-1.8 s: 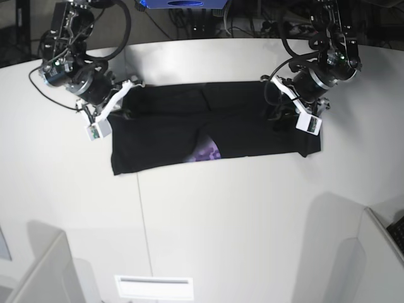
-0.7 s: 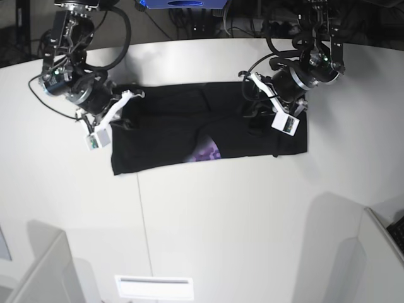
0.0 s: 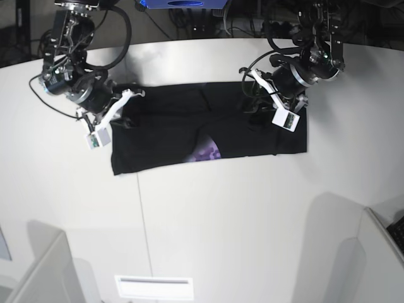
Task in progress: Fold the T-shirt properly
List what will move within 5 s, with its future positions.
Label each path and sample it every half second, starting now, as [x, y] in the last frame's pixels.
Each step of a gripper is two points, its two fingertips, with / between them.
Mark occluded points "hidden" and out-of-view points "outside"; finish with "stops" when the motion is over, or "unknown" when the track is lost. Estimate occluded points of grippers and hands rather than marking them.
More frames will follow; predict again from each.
robot's left gripper: [245, 112]/[243, 111] [245, 112]/[243, 111] [245, 111]/[243, 111] [253, 114]/[233, 105] [232, 123]/[201, 103] [284, 112]/[284, 112] [268, 130]/[268, 130] [219, 160]/[219, 160] [317, 139]/[317, 139] [383, 85]/[383, 85] [384, 93]/[384, 93]
robot's right gripper: [136, 130]/[136, 130] [136, 130]/[136, 130] [136, 130]/[136, 130] [136, 130]/[136, 130] [137, 126]/[137, 126] [144, 128]/[143, 128] [141, 129]/[140, 129] [137, 131]/[137, 131] [124, 142]/[124, 142] [123, 156]/[105, 151] [111, 145]/[95, 137]

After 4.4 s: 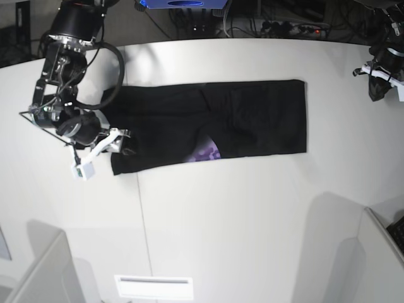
black T-shirt with sun print: [208, 124] [208, 124] [208, 124] [201, 124] [193, 124] [202, 126] [220, 127] [232, 125] [236, 124] [243, 124] [245, 124]
robot's left gripper: [375, 99]/[375, 99] [383, 87]/[382, 87] [365, 108]/[365, 108] [334, 113]/[334, 113] [305, 128]/[305, 128] [282, 133]/[282, 133] [287, 128]/[287, 128] [301, 126]/[301, 126] [304, 121]/[304, 121] [304, 118]/[304, 118] [304, 118]/[304, 118]
robot's right gripper: [131, 156]/[112, 153] [110, 149]/[94, 141] [134, 140]/[118, 134] [146, 135]/[133, 131] [125, 135]/[123, 134] [142, 152]/[140, 152] [184, 156]/[182, 155] [219, 145]/[216, 145] [221, 146]/[219, 146] [248, 139]/[245, 140] [260, 133]/[257, 134]

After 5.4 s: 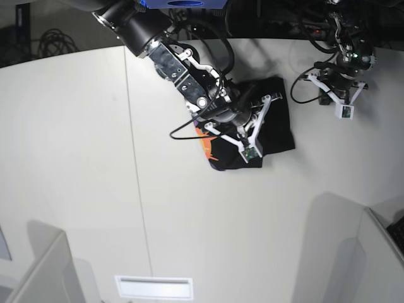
black T-shirt with sun print: [245, 123] [247, 122] [248, 121] [249, 121] [250, 120] [252, 119] [254, 117] stops
robot's left gripper: [320, 105]/[320, 105] [353, 87]/[353, 87] [353, 85]/[353, 85] [353, 85]/[353, 85] [353, 85]/[353, 85] [353, 85]/[353, 85] [348, 91]/[348, 91] [345, 106]/[320, 105] [320, 110]/[299, 113] [304, 118]/[284, 124] [296, 120]/[277, 126]
robot's right gripper: [261, 129]/[258, 130] [266, 129]/[264, 130] [268, 125]/[265, 126] [275, 129]/[264, 132] [278, 129]/[257, 135] [310, 120]/[290, 129] [238, 158]/[238, 158] [180, 148]/[180, 148] stops

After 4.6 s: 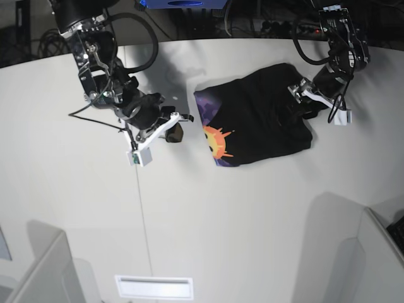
black T-shirt with sun print: [255, 117] [255, 116] [256, 116] [256, 116] [253, 116] [260, 114] [248, 113] [232, 112] [217, 112] [197, 110] [193, 109]
robot's left gripper: [304, 119]/[284, 125] [296, 120]/[277, 126] [292, 117]/[280, 120] [284, 115]/[282, 116] [282, 115]/[280, 116] [294, 113]/[291, 114] [275, 123]/[272, 122] [250, 137]/[248, 134] [218, 142]/[218, 138] [189, 136]/[189, 133] [187, 136]/[187, 132]
robot's right gripper: [178, 144]/[178, 144] [178, 145]/[178, 145] [177, 140]/[177, 140] [176, 137]/[176, 137] [144, 142]/[144, 142] [143, 137]/[143, 137] [142, 135]/[142, 135] [99, 130]/[99, 130] [101, 115]/[101, 115] [93, 113]/[93, 113] [89, 112]/[89, 112]

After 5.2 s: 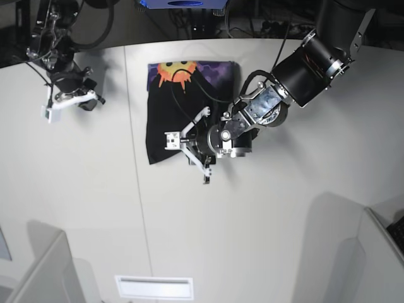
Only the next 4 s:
robot's left gripper: [186, 145]/[187, 134] [189, 179]/[190, 144] [208, 236]/[194, 204] [267, 168]/[267, 168] [265, 77]/[265, 76] [272, 5]/[272, 5] outside outside [263, 3]/[263, 3]
robot's right gripper: [89, 113]/[89, 112] [91, 111]/[91, 111] [82, 121]/[82, 121] [66, 93]/[66, 93] [83, 32]/[83, 32] outside outside outside outside

